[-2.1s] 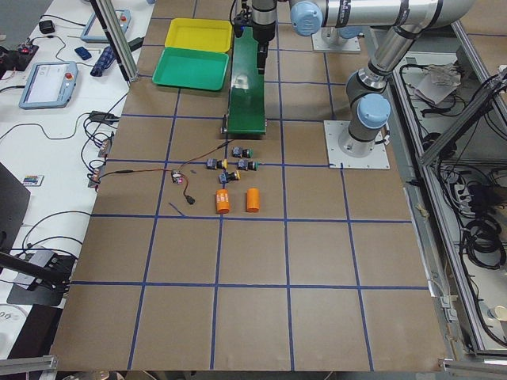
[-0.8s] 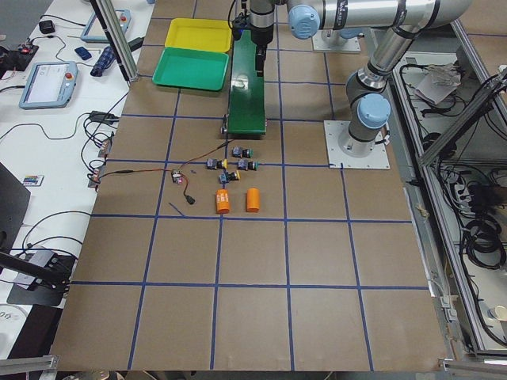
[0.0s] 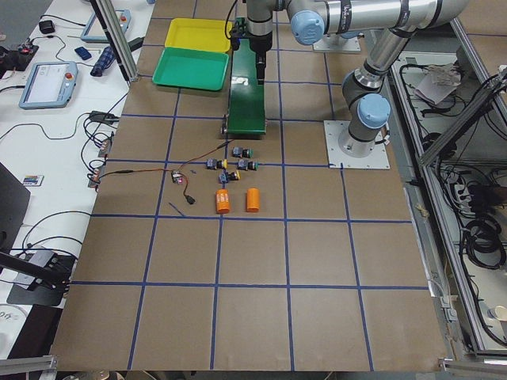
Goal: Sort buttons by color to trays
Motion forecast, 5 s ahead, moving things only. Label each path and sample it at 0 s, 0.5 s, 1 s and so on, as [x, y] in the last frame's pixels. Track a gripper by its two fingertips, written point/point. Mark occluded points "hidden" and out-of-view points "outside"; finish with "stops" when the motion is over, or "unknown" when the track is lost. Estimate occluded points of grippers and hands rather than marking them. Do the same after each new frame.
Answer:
robot's left gripper: [261, 85]/[261, 68] [255, 92]/[256, 75] [238, 128]/[239, 110] [219, 161]/[221, 142] [212, 190]/[215, 170] [208, 199]/[210, 179] [212, 208]/[213, 187] [213, 208]/[213, 188] [215, 208]/[215, 188] stops
robot's right gripper: [245, 3]/outside outside outside outside outside outside outside outside outside stops

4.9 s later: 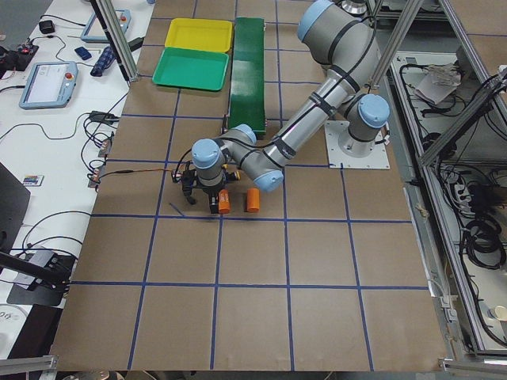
orange cylinder with white print: [223, 201] [223, 201] [222, 200] [217, 183] [213, 166] [216, 136] [225, 116] [237, 114] [242, 113] [242, 112] [243, 109]
robot's left gripper: [217, 211]/[216, 190] [218, 211]/[217, 190] [220, 212]/[219, 192] [222, 210]/[221, 191] [213, 193]/[214, 174] [207, 143]/[211, 126] [227, 120]/[230, 104] [235, 121]/[238, 106] [239, 122]/[242, 107] [238, 116]/[241, 99] [228, 124]/[232, 108]

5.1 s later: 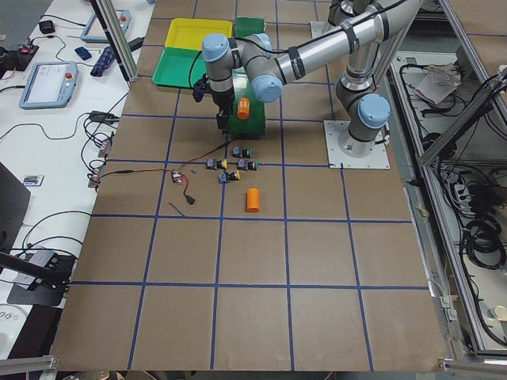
orange cylinder with white print: [243, 108] [243, 106] [244, 103] [244, 100] [244, 97] [245, 95] [245, 92] [245, 89] hidden hidden hidden
plain orange cylinder: [253, 200] [253, 200] [253, 200] [253, 200] [253, 200] [253, 200] [253, 200] [253, 200] [246, 176] [237, 148] [231, 122]
robot's left gripper: [227, 130]/[231, 114] [233, 180]/[237, 160] [243, 202]/[245, 180] [246, 206]/[247, 185] [247, 208]/[248, 187] [248, 209]/[249, 188] [248, 209]/[249, 188] [250, 210]/[250, 189] [248, 206]/[248, 186] [223, 170]/[227, 151] [226, 130]/[228, 112]

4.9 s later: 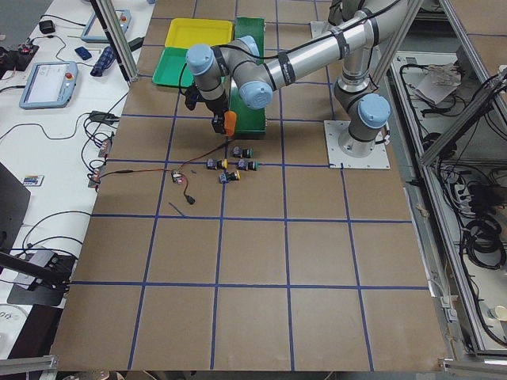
plain orange cylinder: [230, 123] [239, 113] [243, 110] [244, 112] [245, 111] [245, 109] [245, 106] [245, 103] [245, 100] [246, 98] [246, 96]
robot's left gripper: [224, 133]/[227, 115] [236, 119]/[238, 102] [241, 118]/[242, 102] [243, 120]/[244, 104] [239, 117]/[241, 99] [229, 125]/[230, 107] [219, 165]/[222, 146] [221, 185]/[222, 167] [224, 185]/[225, 168] [228, 187]/[228, 170] [227, 182]/[227, 174]

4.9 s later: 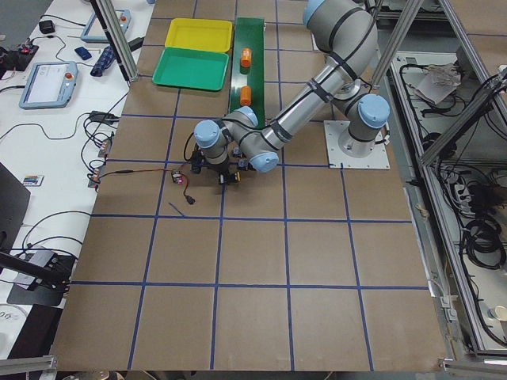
orange cylinder with white print: [246, 58] [246, 56] hidden hidden [246, 49] [246, 47] [246, 45] [246, 43] [246, 41] stops
plain orange cylinder: [246, 96] hidden hidden [246, 89] hidden hidden hidden hidden hidden hidden [247, 72]
yellow push button: [229, 177] [220, 156] [227, 131] [235, 114] [240, 118] [240, 117] hidden hidden hidden hidden [240, 103]
robot's left gripper: [228, 183]/[227, 174] [218, 163]/[219, 155] [219, 124]/[221, 115] [232, 119]/[234, 111] [237, 122]/[239, 114] [236, 123]/[239, 110] [220, 121]/[224, 103] [208, 144]/[212, 126] [204, 163]/[210, 145] [207, 169]/[212, 152] [210, 169]/[213, 158]

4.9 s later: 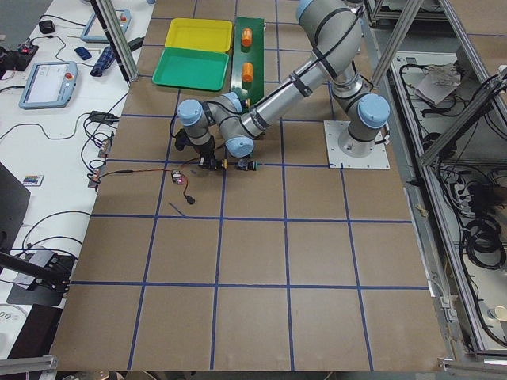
orange cylinder with white print: [246, 37] [247, 35] [247, 33] [247, 31] [247, 29] [247, 27] [247, 25] [247, 24] [247, 22] stops
plain orange cylinder: [247, 72] hidden hidden hidden hidden hidden hidden hidden hidden hidden [248, 49]
yellow push button: [240, 103] [240, 100] [240, 98] hidden hidden hidden hidden hidden hidden hidden [241, 77]
yellow push button: [216, 164] [219, 145] [221, 126] [225, 117] [231, 118] [237, 119] [237, 116] [238, 114] hidden hidden hidden
robot's left gripper: [210, 170]/[213, 157] [210, 162]/[212, 154] [211, 136]/[213, 128] [222, 117]/[223, 110] [232, 121]/[233, 114] [232, 124]/[233, 116] [234, 124]/[236, 107] [222, 129]/[225, 111] [224, 154]/[229, 135] [234, 168]/[238, 151] [239, 171]/[242, 155]
robot's right gripper: outside outside [229, 2]/outside outside outside outside [247, 9]/outside [248, 14]/[246, 3] [249, 20]/[247, 9] [245, 19]/[242, 7] [244, 18]/[242, 6]

